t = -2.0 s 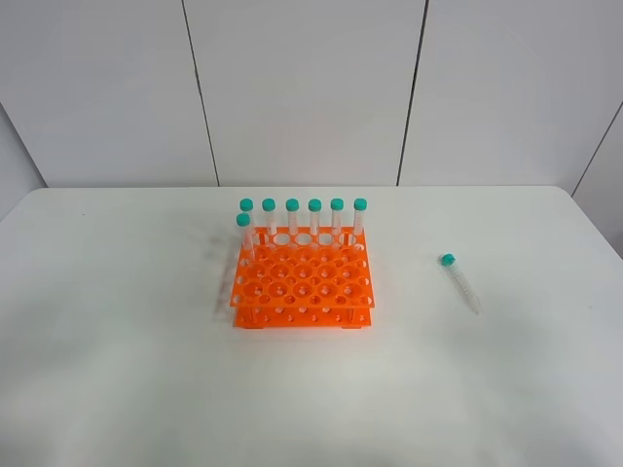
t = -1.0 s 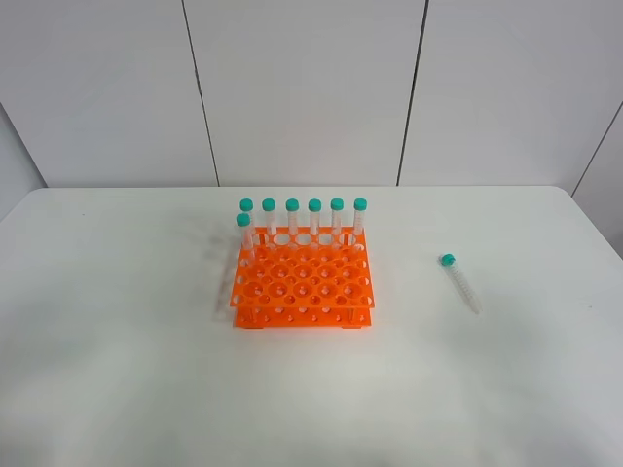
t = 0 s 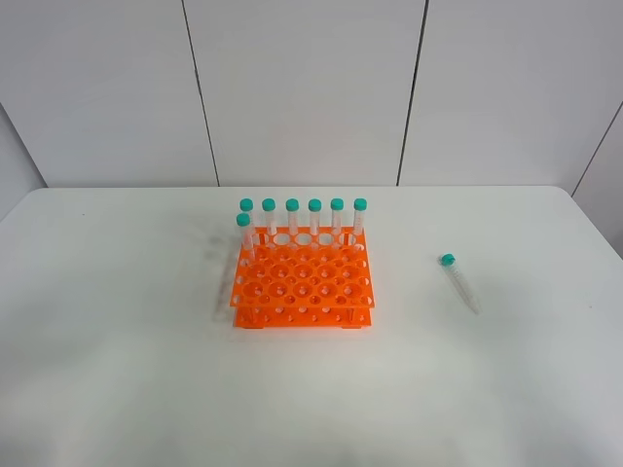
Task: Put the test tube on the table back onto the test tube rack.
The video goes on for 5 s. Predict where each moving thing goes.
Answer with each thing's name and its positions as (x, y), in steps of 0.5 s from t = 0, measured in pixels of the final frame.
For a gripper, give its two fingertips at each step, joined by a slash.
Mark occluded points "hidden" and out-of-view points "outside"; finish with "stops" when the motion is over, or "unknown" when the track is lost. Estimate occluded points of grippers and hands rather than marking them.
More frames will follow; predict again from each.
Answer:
right gripper: outside outside (530, 169)/(613, 162) (494, 209)/(567, 199) (458, 250)/(521, 235) (442, 275)/(499, 260) (440, 281)/(496, 273) (443, 287)/(497, 285) (445, 295)/(497, 292) (448, 297)/(497, 293) (452, 299)/(494, 296)

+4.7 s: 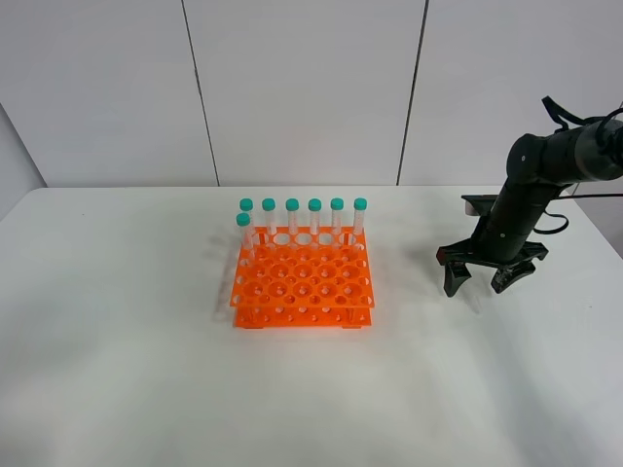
clear test tube with green cap: (461, 283) (461, 283) (461, 283) (462, 283) (459, 264) (453, 232) (418, 186) (353, 128) (318, 108) (291, 128) (264, 148)
right gripper: (450, 297)/(497, 293) (453, 301)/(491, 298) (459, 305)/(488, 303) (467, 306)/(485, 305) (466, 288)/(478, 287) (459, 258)/(471, 256) (425, 215)/(437, 212) (361, 161)/(373, 158) (325, 140)/(337, 135) (296, 159)/(310, 153) (268, 179)/(283, 170)

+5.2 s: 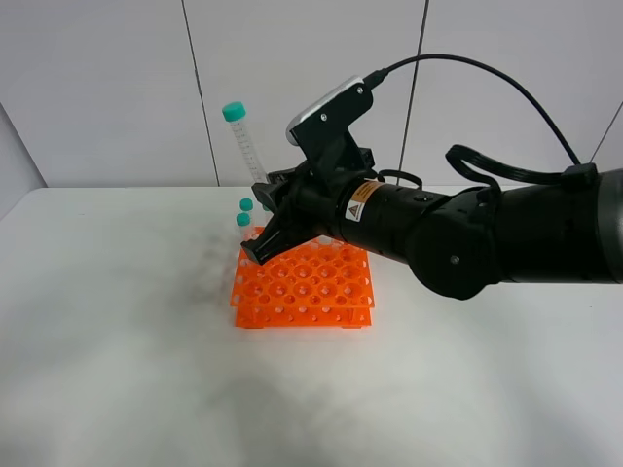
clear test tube with green cap: (251, 158) (267, 196) (273, 197) stops
left gripper: outside outside outside outside outside outside outside outside (13, 162)/(0, 126) (91, 144)/(38, 122) (224, 151)/(185, 127)
right gripper: (254, 189)/(270, 179) (269, 225)/(284, 213) (273, 227)/(289, 215) stops

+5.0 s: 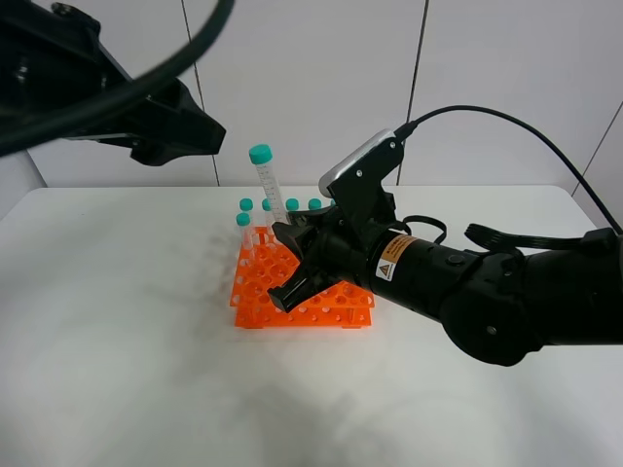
left gripper: (220, 150)/(180, 126) (271, 163)/(234, 137) (280, 170)/(248, 146) (270, 170)/(250, 153) (271, 169)/(255, 159) (274, 169)/(260, 161) (274, 168)/(261, 161) stops
right gripper: (273, 225)/(289, 214) (273, 226)/(288, 214) (273, 226)/(288, 214) (273, 226)/(288, 214) (273, 226)/(288, 214) (274, 225)/(289, 214) (274, 225)/(289, 213) (267, 230)/(292, 209) (258, 237)/(302, 201) (258, 233)/(304, 196) (256, 234)/(312, 192)

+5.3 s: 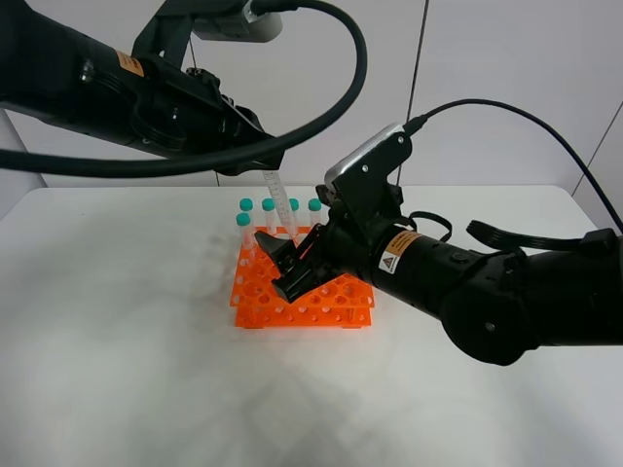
right gripper: (255, 234)/(316, 189) (261, 244)/(321, 200) (277, 269)/(337, 231) (307, 281)/(354, 255) (353, 274)/(377, 259) (385, 265)/(402, 251) (417, 253)/(432, 238) (450, 236)/(462, 216) (479, 212)/(491, 191) (509, 186)/(526, 161) (553, 163)/(579, 134)

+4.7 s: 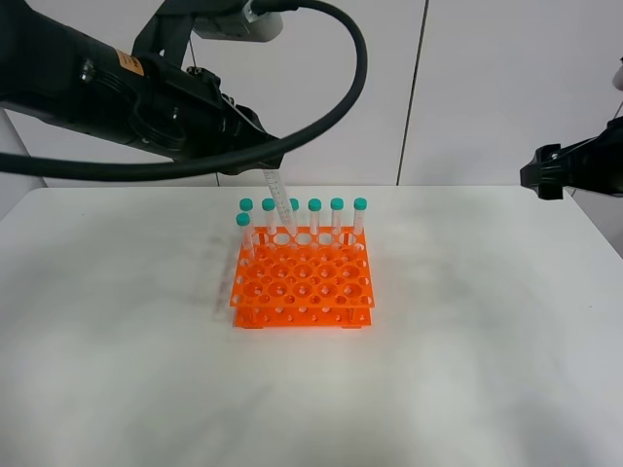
clear test tube with green cap: (277, 191) (278, 192) (278, 195) (276, 197) (275, 198) (275, 198) (274, 199) (273, 198) (260, 187) (260, 191) (270, 208)
left gripper: (277, 164)/(264, 157) (278, 166)/(264, 158) (278, 168)/(264, 161) (277, 171)/(263, 163) (276, 172)/(263, 164) (276, 172)/(263, 164) (276, 173)/(263, 165) (275, 172)/(261, 164) (261, 163)/(249, 156) (263, 171)/(249, 165) (276, 194)/(262, 188)
right gripper: (521, 176)/(540, 150) (574, 157)/(594, 130) (607, 146)/(619, 125) outside outside outside outside outside outside outside outside

